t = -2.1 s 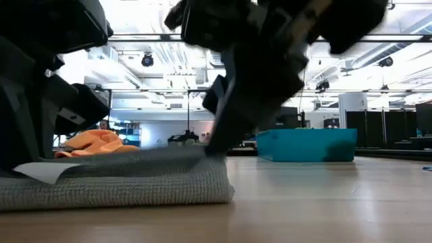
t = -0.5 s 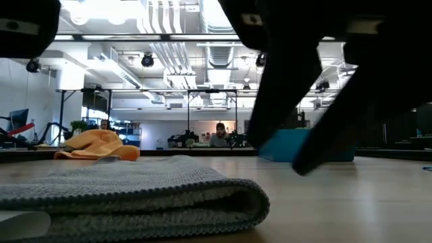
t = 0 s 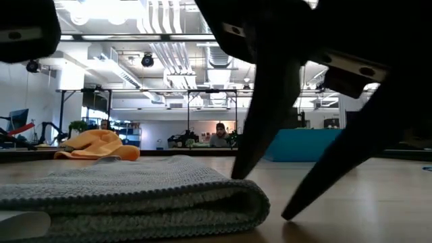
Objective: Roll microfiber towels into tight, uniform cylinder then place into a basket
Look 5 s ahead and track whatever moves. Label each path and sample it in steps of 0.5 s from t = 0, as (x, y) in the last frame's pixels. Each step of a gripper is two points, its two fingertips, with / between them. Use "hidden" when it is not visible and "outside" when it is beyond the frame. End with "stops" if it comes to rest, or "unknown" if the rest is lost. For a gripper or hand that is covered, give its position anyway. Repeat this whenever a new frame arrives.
gray microfiber towel: (125, 199) (125, 199) (125, 186) (121, 175) (138, 182) (135, 189) (135, 189) (143, 186) (149, 188) (145, 187) (128, 179)
robot's left gripper: outside outside outside outside outside outside outside outside (14, 109)/outside (23, 76)/outside outside
robot's right gripper: (281, 215)/(239, 184) (270, 219)/(210, 174) (246, 228)/(207, 197) (247, 105)/(246, 105) (274, 168)/(274, 168) (289, 182)/(273, 180) (409, 112)/(312, 127) (306, 171)/(251, 167) (181, 105)/(177, 113) outside/(431, 221) (203, 143)/(191, 143)

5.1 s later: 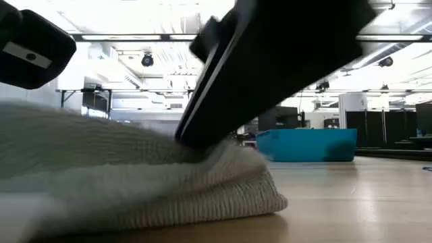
gray microfiber towel: (125, 177) (165, 196) (149, 191) (132, 186) (159, 193) (192, 202) (161, 188) (116, 171) (118, 186) (125, 162) (165, 206)
robot's left gripper: outside outside (27, 81)/outside (76, 215)/(41, 231) (68, 219)/(30, 237) (67, 215)/(28, 230) (73, 211)/(38, 225) (71, 211)/(33, 226) (72, 196)/(35, 209) (74, 194)/(39, 206) (74, 194)/(39, 206)
robot's right gripper: (186, 139)/(180, 138) (202, 157)/(198, 155) outside (245, 233)/(220, 212) (171, 144)/(169, 139) (354, 184)/(333, 181) outside (149, 150)/(160, 157) (180, 163)/(185, 164) (188, 69)/(186, 74) (356, 92)/(227, 88)

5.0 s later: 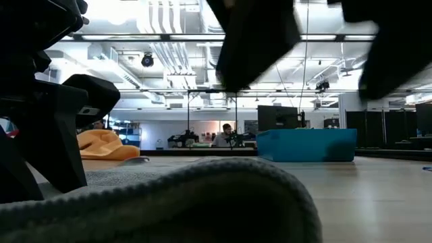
gray microfiber towel: (165, 206) (165, 202) (152, 189) (129, 169) (160, 187) (135, 196) (135, 197) (135, 197) (135, 197) (138, 198) (127, 196)
robot's left gripper: (74, 194)/(39, 206) (73, 194)/(39, 207) (71, 196)/(36, 208) (72, 198)/(38, 209) (69, 203)/(36, 216) (69, 181)/(35, 190) outside outside outside outside outside
robot's right gripper: (356, 92)/(227, 88) outside/(164, 203) outside/(180, 192) outside/(141, 200) outside (246, 233)/(178, 158) (276, 143)/(227, 115) (266, 140)/(225, 116) (264, 139)/(226, 118) (262, 139)/(226, 118) (258, 138)/(226, 119)

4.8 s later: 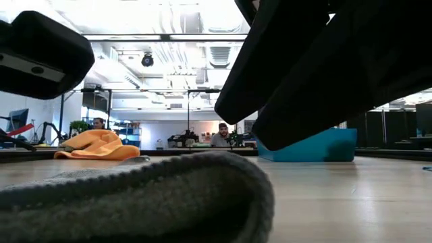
gray microfiber towel: (142, 201) (105, 189) (95, 196) (91, 190) (89, 190) (89, 192) (88, 190) (92, 195) (101, 179) (171, 167) (171, 167)
robot's left gripper: outside outside outside outside outside outside outside (84, 118)/(71, 116) (135, 165)/(130, 173) (152, 121)/(150, 124) (104, 43)/(89, 30)
robot's right gripper: (258, 138)/(225, 119) (258, 139)/(226, 120) (196, 148)/(185, 136) (180, 169)/(174, 162) (185, 180)/(180, 175) (159, 105)/(161, 111) (122, 211)/(134, 207) (157, 120)/(161, 127) (169, 192)/(173, 187) (225, 145)/(223, 142) (262, 110)/(252, 112)

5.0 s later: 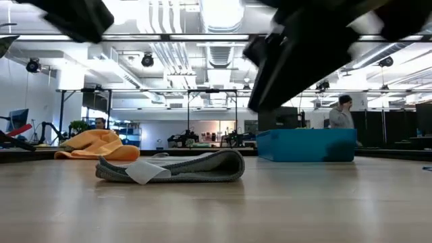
gray microfiber towel: (171, 167) (171, 167) (171, 167) (170, 168) (169, 169) (173, 159) (177, 167) (180, 163) (177, 168) (175, 167) (173, 167)
robot's left gripper: (104, 43)/(89, 30) (85, 131)/(33, 140) (122, 151)/(91, 178) (122, 175)/(117, 180) (112, 176)/(112, 177) (101, 148)/(101, 148) (122, 170)/(122, 170) (127, 169)/(127, 169) (137, 161)/(132, 163) (130, 92)/(119, 87) (115, 191)/(100, 200)
robot's right gripper: (262, 110)/(252, 112) (276, 174)/(247, 156) (233, 162)/(218, 141) (223, 180)/(213, 164) (223, 181)/(223, 180) (245, 157)/(245, 157) (243, 159)/(238, 162) (237, 129)/(234, 131) (237, 183)/(237, 182) (230, 182)/(230, 182) (222, 148)/(222, 148)

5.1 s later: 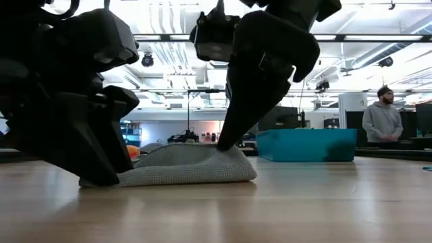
gray microfiber towel: (172, 167) (167, 167) (163, 167) (161, 167) (162, 166) (163, 166) (161, 166) (155, 153) (139, 146) (139, 155) (144, 167)
robot's left gripper: (115, 188)/(100, 197) (116, 170)/(98, 178) (116, 117)/(71, 123) (115, 153)/(82, 181) (121, 165)/(105, 184) (115, 169)/(98, 188) (108, 198)/(94, 216) (84, 168)/(84, 169) (65, 117)/(65, 117) (55, 134)/(55, 134) (75, 176)/(75, 176)
robot's right gripper: (221, 148)/(221, 148) (225, 166)/(225, 166) (263, 123)/(255, 122) (253, 166)/(233, 147) (243, 179)/(229, 162) (239, 194)/(222, 171) (221, 196)/(210, 178) (224, 176)/(224, 175) (227, 102)/(226, 103) (244, 100)/(244, 101) (259, 150)/(258, 150)

